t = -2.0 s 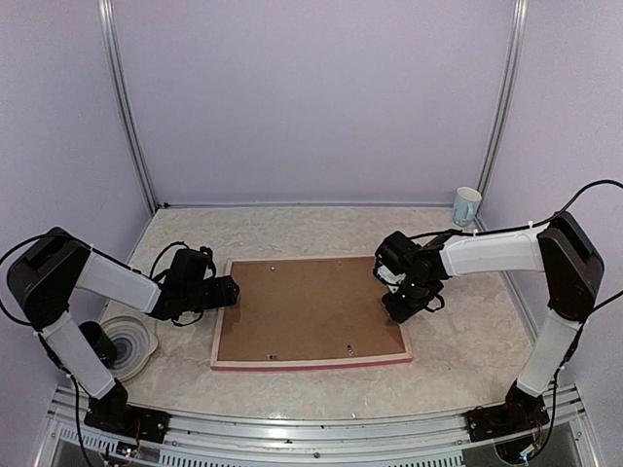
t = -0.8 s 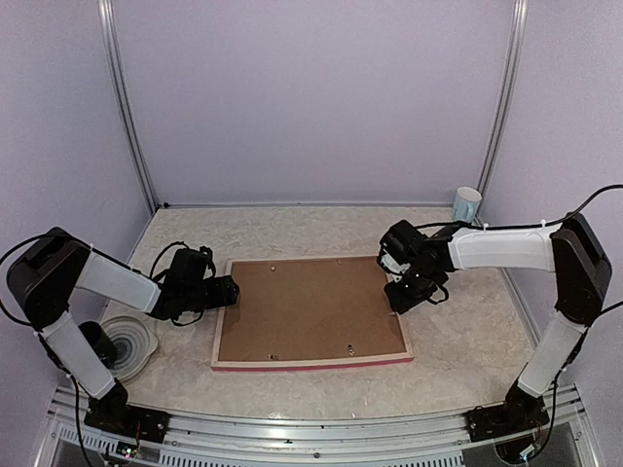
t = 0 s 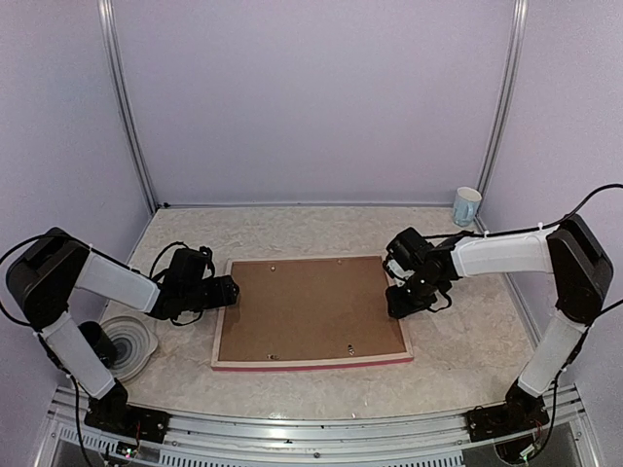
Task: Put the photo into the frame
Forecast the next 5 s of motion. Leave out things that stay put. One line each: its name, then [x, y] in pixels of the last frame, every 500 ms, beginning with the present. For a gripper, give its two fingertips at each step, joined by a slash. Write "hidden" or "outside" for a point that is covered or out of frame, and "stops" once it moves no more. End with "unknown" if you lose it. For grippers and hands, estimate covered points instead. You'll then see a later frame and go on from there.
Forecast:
robot's right gripper: [391, 312]/[405, 308] [391, 310]/[402, 308] [393, 309]/[402, 307] [392, 309]/[404, 306] [390, 303]/[407, 297] [390, 302]/[407, 296] [389, 302]/[407, 295] [389, 302]/[406, 295] [387, 300]/[404, 292] stops

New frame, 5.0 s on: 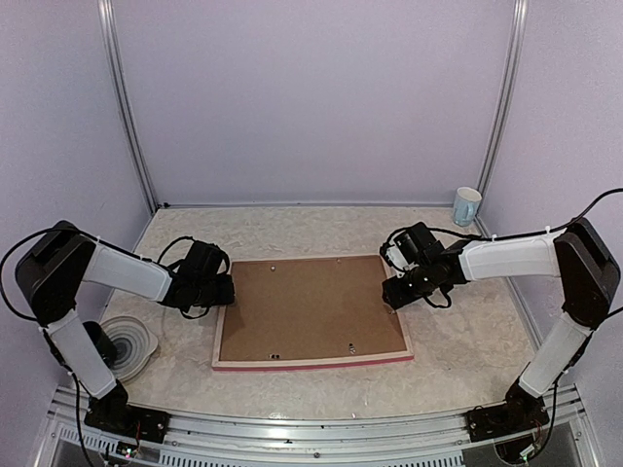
robot's left gripper: [220, 292]/[232, 290] [221, 291]/[231, 290] [219, 291]/[228, 289] [221, 290]/[228, 289] [206, 276]/[224, 272] [205, 271]/[228, 265] [211, 283]/[232, 277] [211, 292]/[229, 287] stops
robot's right gripper: [385, 298]/[402, 291] [385, 298]/[401, 291] [385, 298]/[401, 291] [385, 298]/[401, 291] [383, 298]/[402, 290] [375, 285]/[405, 271] [351, 250]/[380, 236] [336, 254]/[360, 241] [340, 261]/[362, 249] stops

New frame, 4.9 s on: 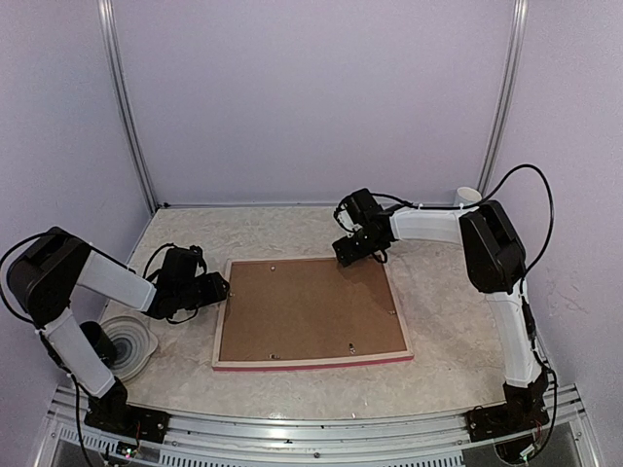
wooden picture frame with brown backing: [310, 312] [310, 312] [310, 312] [310, 312] [312, 315] [320, 331] stops
robot's left gripper: [210, 292]/[227, 285] [210, 291]/[228, 284] [213, 281]/[232, 275] [224, 283]/[236, 280] [226, 285]/[231, 284] [236, 292]/[241, 291] stops
robot's right gripper: [340, 258]/[363, 247] [326, 254]/[349, 243] [312, 250]/[335, 239] [314, 269]/[336, 258] [301, 270]/[323, 258] [287, 263]/[309, 251] [285, 281]/[306, 269] [284, 281]/[305, 269] [288, 281]/[307, 269] [295, 279]/[310, 269] [295, 278]/[309, 269]

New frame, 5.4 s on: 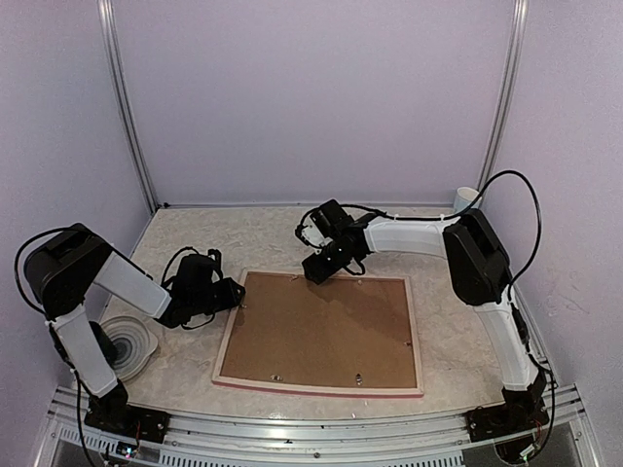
robot's right gripper: [309, 277]/[326, 265] [305, 278]/[320, 265] [290, 278]/[305, 265] [297, 279]/[313, 266] [317, 280]/[333, 267] [297, 278]/[313, 263] [294, 277]/[310, 261] [302, 277]/[318, 262] [293, 277]/[309, 261] [306, 281]/[325, 264] [354, 281]/[379, 268]

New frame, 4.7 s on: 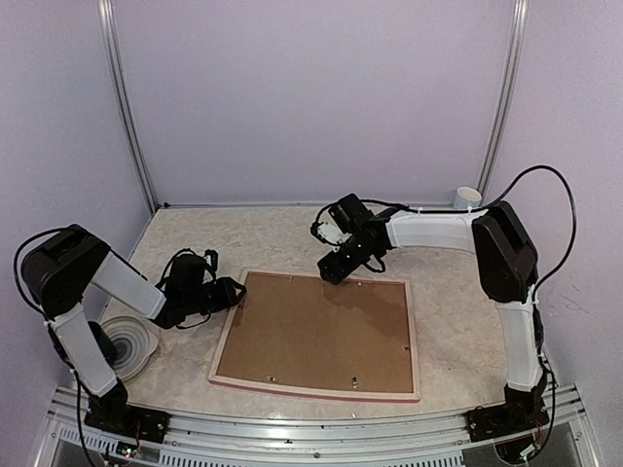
wooden picture frame with brown backing: [319, 335] [319, 335] [319, 335] [319, 335] [323, 331] [328, 318] stops
robot's left gripper: [234, 294]/[244, 290] [225, 297]/[241, 289] [223, 297]/[245, 287] [232, 304]/[256, 294] [240, 295]/[265, 284] [260, 268]/[284, 257] [235, 251]/[261, 235] [216, 306]/[243, 290] [221, 332]/[249, 316] [227, 345]/[258, 332] [238, 338]/[269, 325]
robot's right gripper: [324, 277]/[344, 261] [367, 288]/[395, 276] [393, 304]/[425, 299] [394, 322]/[423, 318] [389, 326]/[416, 324] [392, 326]/[420, 324] [390, 304]/[418, 301] [401, 256]/[431, 257] [398, 253]/[427, 255] [395, 256]/[423, 257] [392, 273]/[418, 275]

